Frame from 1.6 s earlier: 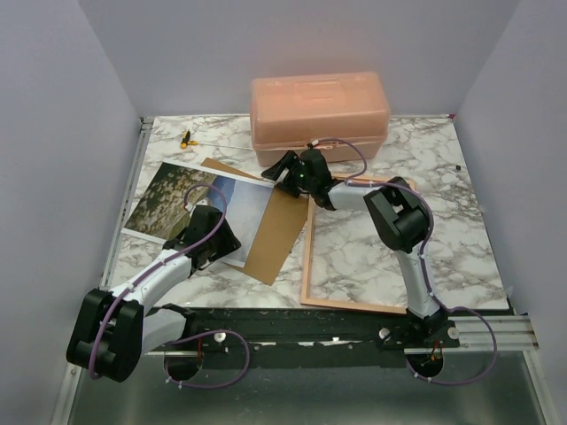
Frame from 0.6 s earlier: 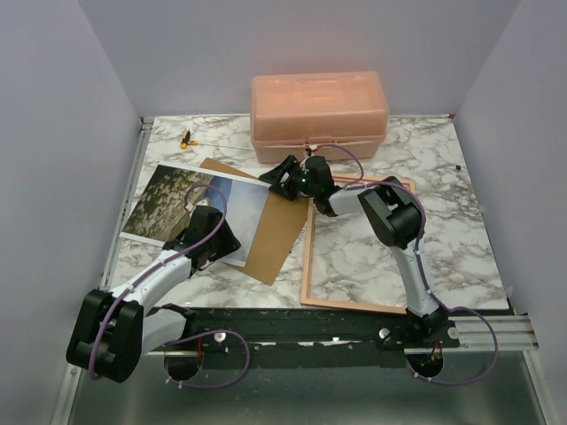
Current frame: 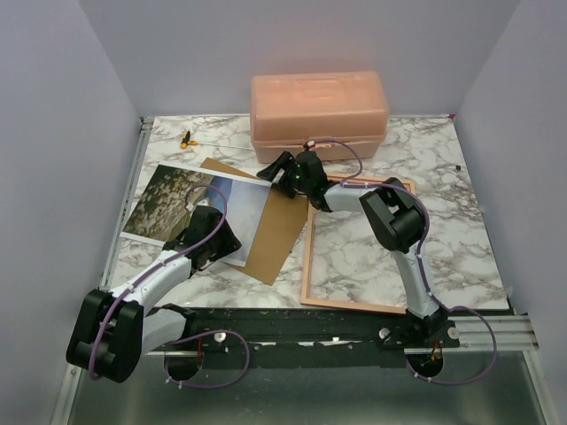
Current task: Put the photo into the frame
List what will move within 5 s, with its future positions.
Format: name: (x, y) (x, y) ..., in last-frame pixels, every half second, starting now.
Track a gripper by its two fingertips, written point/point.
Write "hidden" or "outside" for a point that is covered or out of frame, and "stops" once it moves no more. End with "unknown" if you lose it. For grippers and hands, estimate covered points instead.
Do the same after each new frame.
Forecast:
landscape photo: (198, 212) (197, 212) (197, 212) (196, 213) (195, 214) (195, 214) (209, 208) (282, 171) (344, 152) (358, 202) (334, 229)
robot's left gripper: (227, 249)/(239, 243) (227, 249)/(239, 243) (227, 249)/(239, 243) (227, 249)/(239, 244) (228, 249)/(240, 244) (229, 249)/(240, 244) (229, 246)/(247, 239) (227, 229)/(248, 223) (240, 228)/(258, 222) (245, 236)/(261, 227) (250, 244)/(264, 232)
robot's right gripper: (260, 175)/(274, 186) (261, 171)/(275, 183) (259, 171)/(272, 182) (256, 175)/(270, 184) (249, 180)/(266, 183) (246, 189)/(257, 192) (258, 202)/(258, 202) (298, 166)/(298, 166) (377, 154)/(377, 154) (334, 220)/(334, 220) (302, 264)/(310, 259)

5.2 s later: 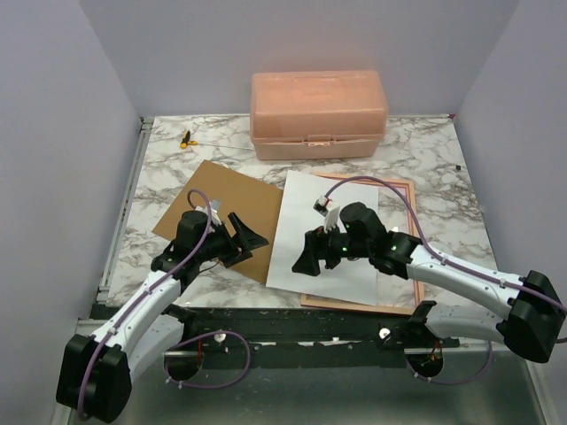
landscape photo: (326, 238) (327, 239) (327, 239) (332, 238) (337, 239) (344, 239) (355, 239) (361, 241) stops
robot's left gripper: (252, 252)/(266, 240) (257, 257)/(273, 247) (273, 251)/(287, 243) (283, 246)/(290, 242) (292, 251)/(293, 250) (296, 251)/(296, 250) (309, 247)/(309, 247) (324, 249)/(325, 249) (303, 248)/(320, 246) (278, 240)/(302, 238) (258, 249)/(280, 244)
robot's right gripper: (293, 267)/(308, 256) (290, 260)/(308, 252) (312, 257)/(332, 259) (313, 256)/(331, 258) (310, 248)/(327, 249) (311, 238)/(328, 238) (315, 233)/(333, 234) (318, 232)/(337, 233) (320, 233)/(340, 234) (316, 238)/(337, 239) (301, 253)/(322, 253)

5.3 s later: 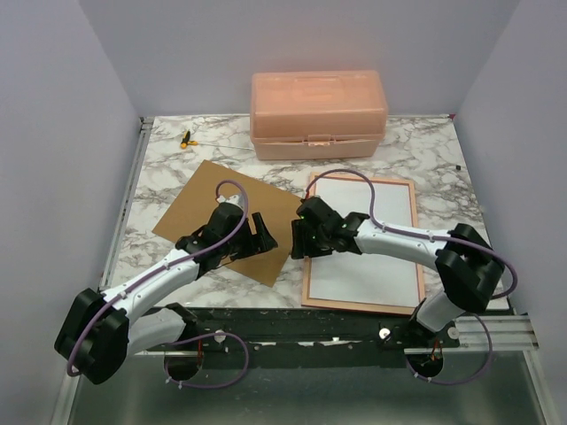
landscape photo: (363, 242) (363, 242) (365, 239) (367, 235) (368, 235) (368, 235) (371, 233) (373, 231) (375, 231) (379, 231) (380, 231)
wooden picture frame: (362, 242) (362, 242) (365, 239) (367, 235) (368, 235) (368, 235) (371, 233) (373, 231) (375, 231) (379, 232) (380, 232)
brown backing board: (234, 220) (234, 220) (234, 220) (234, 220) (234, 220) (234, 220) (234, 219) (235, 218) (236, 221) (238, 231) (237, 235)
robot's left gripper: (254, 249)/(276, 244) (253, 248)/(275, 242) (251, 250)/(273, 244) (248, 249)/(269, 243) (239, 266)/(260, 258) (237, 279)/(256, 266) (236, 282)/(255, 268) (228, 275)/(245, 258) (219, 270)/(235, 252) (211, 267)/(228, 250) (202, 271)/(220, 253)
robot's right gripper: (294, 255)/(309, 253) (302, 261)/(309, 259) (314, 260)/(319, 258) (300, 258)/(318, 254) (275, 244)/(300, 238) (268, 214)/(293, 211) (281, 197)/(307, 197) (281, 191)/(306, 190) (281, 190)/(305, 189) (287, 227)/(311, 223) (279, 226)/(304, 222)

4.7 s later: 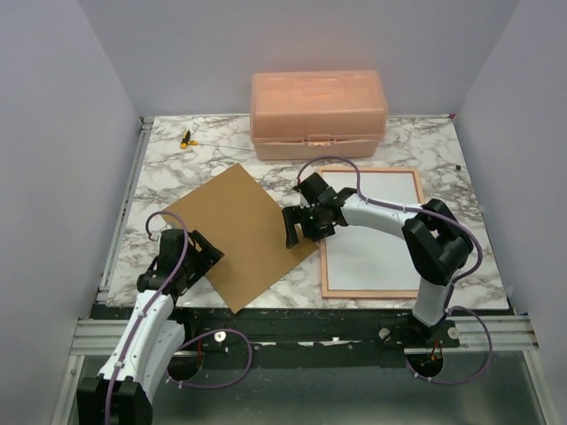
brown backing board: (238, 236) (237, 235) (237, 235) (257, 243) (277, 252) (291, 257) (292, 257) (295, 251) (301, 230) (321, 201) (333, 211)
robot's left gripper: (203, 271)/(222, 253) (197, 271)/(215, 251) (197, 263)/(214, 244) (199, 264)/(216, 247) (224, 264)/(245, 251) (239, 250)/(259, 239) (238, 261)/(258, 250) (242, 255)/(261, 246) (251, 255)/(267, 247) (235, 242)/(257, 235) (224, 240)/(248, 233)
robot's right gripper: (287, 245)/(312, 240) (269, 210)/(293, 207) (257, 209)/(279, 208) (269, 216)/(290, 217) (299, 229)/(322, 233) (321, 254)/(347, 259) (330, 250)/(352, 259) (330, 246)/(341, 251) (327, 220)/(327, 220) (341, 182)/(342, 182) (351, 195)/(352, 195)

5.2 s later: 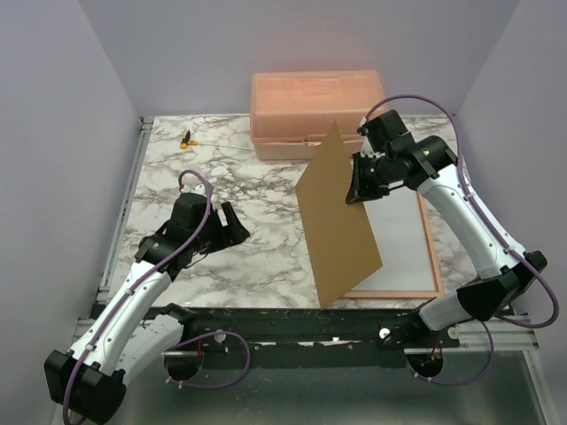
landscape photo: (380, 231) (380, 231) (380, 231) (380, 231) (380, 231) (381, 231) (382, 231) (382, 231) (382, 231) (371, 234) (346, 241)
wooden picture frame: (380, 232) (380, 232) (380, 232) (380, 232) (380, 232) (381, 232) (382, 232) (382, 232) (382, 232) (371, 235) (346, 242)
brown backing board: (337, 219) (320, 219) (315, 219) (294, 223) (277, 231) (275, 232) (280, 230) (251, 226) (245, 215) (241, 213) (234, 206)
robot's left gripper: (224, 241)/(248, 233) (229, 241)/(252, 234) (241, 238)/(263, 231) (259, 222)/(273, 215) (252, 229)/(270, 222) (245, 230)/(261, 226) (251, 228)/(252, 228) (225, 231)/(226, 231) (215, 228)/(216, 228) (210, 229)/(211, 228) (202, 227)/(203, 227)
robot's right gripper: (348, 200)/(349, 200) (322, 201)/(329, 200) (297, 202)/(321, 199) (278, 212)/(299, 210) (285, 216)/(307, 213) (289, 226)/(313, 223) (294, 235)/(321, 232) (312, 241)/(337, 243) (312, 246)/(331, 247) (308, 247)/(320, 248) (282, 252)/(293, 251)

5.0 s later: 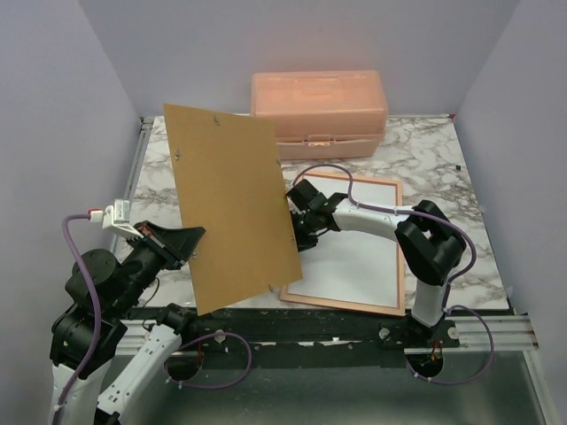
landscape photo: (346, 241) (346, 241) (346, 241) (344, 240) (338, 236) (331, 236) stops
wooden picture frame: (346, 242) (346, 242) (346, 242) (344, 241) (338, 237) (331, 236) stops
brown backing board: (234, 206) (237, 208) (254, 215) (274, 223) (276, 226) (278, 228) (289, 222) (289, 215) (281, 206) (277, 202) (276, 199)
robot's left gripper: (202, 227)/(203, 227) (202, 229)/(203, 229) (225, 229)/(226, 229) (239, 231)/(239, 231) (240, 232)/(240, 232) (243, 235)/(243, 235) (252, 234)/(253, 234) (245, 226)/(245, 226) (236, 220)/(237, 220) (237, 214)/(237, 214) (237, 214)/(237, 214)
robot's right gripper: (282, 252)/(293, 251) (292, 241)/(313, 241) (364, 222)/(385, 231) (389, 231)/(409, 240) (371, 216)/(389, 226) (366, 210)/(384, 221) (358, 219)/(374, 231) (367, 209)/(384, 218) (356, 225)/(356, 225) (328, 272)/(328, 272) (313, 277)/(313, 277)

